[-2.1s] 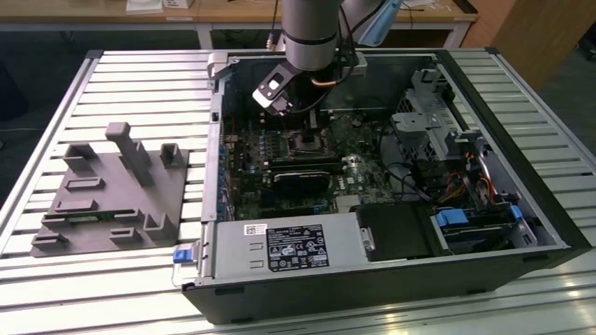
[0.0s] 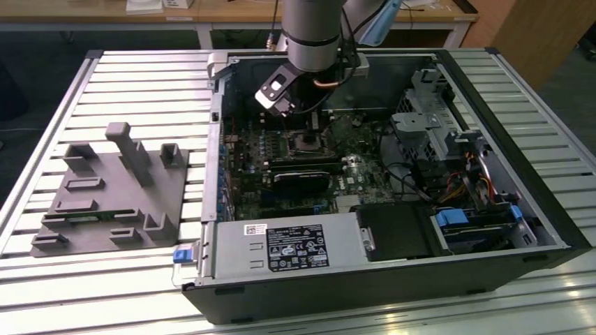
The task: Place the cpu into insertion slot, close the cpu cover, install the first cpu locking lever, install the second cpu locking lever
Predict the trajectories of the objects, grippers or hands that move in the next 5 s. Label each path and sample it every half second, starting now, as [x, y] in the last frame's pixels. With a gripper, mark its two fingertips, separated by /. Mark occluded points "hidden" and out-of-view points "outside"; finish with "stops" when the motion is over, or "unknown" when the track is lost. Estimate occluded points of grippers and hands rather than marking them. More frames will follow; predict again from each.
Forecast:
gripper: [310, 145]/[310, 145] [310, 146]/[310, 146] [310, 147]/[310, 147] [310, 147]/[310, 147] [310, 148]/[310, 147] [310, 147]/[310, 147] [310, 145]/[310, 144] [312, 141]/[311, 141] [313, 136]/[313, 136] [314, 131]/[314, 131] [315, 130]/[315, 130]

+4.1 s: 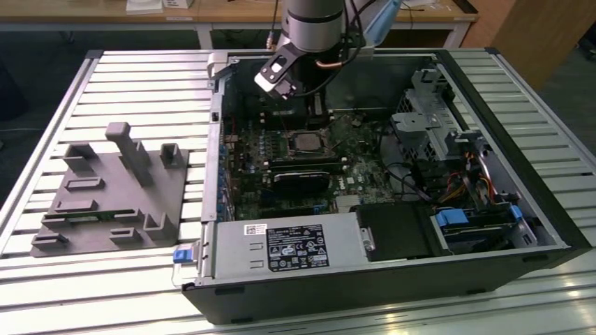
gripper: [313, 135]/[313, 135] [314, 130]/[314, 130] [315, 130]/[315, 130] [315, 130]/[315, 130] [315, 129]/[315, 129] [315, 128]/[315, 127] [315, 125]/[315, 125] [315, 124]/[315, 124] [318, 124]/[317, 124] [321, 124]/[321, 123] [325, 123]/[325, 123]

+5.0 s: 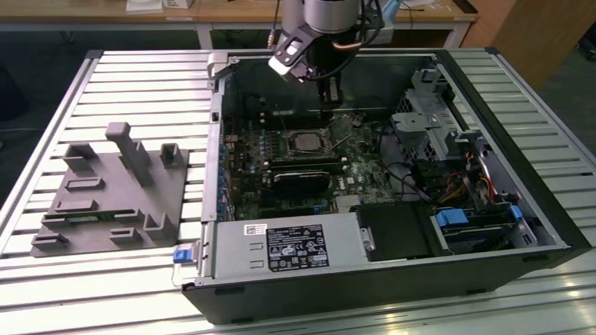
gripper: [325, 123]/[325, 123] [330, 123]/[330, 123] [340, 122]/[340, 122] [351, 122]/[351, 122] [357, 122]/[357, 121] [360, 123]/[359, 123] [360, 126]/[360, 126] [360, 129]/[359, 129] [358, 132]/[358, 132] [354, 133]/[354, 132] [351, 133]/[351, 133]

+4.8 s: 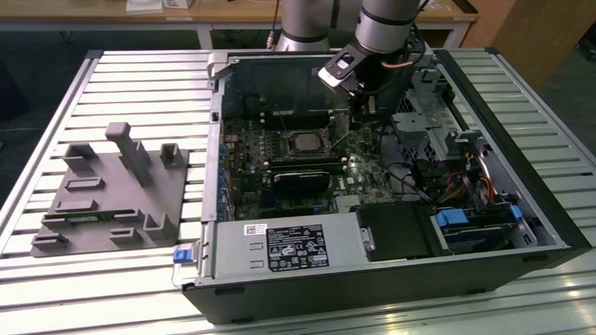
metal cpu socket cover: [339, 132] [339, 132] [337, 131] [333, 129] [325, 134] [317, 138] [308, 142] stops
gripper: [352, 133]/[352, 133] [351, 133]/[351, 133] [349, 133]/[349, 133] [344, 133]/[344, 133] [338, 134]/[338, 133] [331, 134]/[331, 134] [329, 134]/[329, 134] [324, 135]/[324, 134] [317, 136]/[317, 135] [313, 139]/[312, 138] [309, 142]/[309, 141]

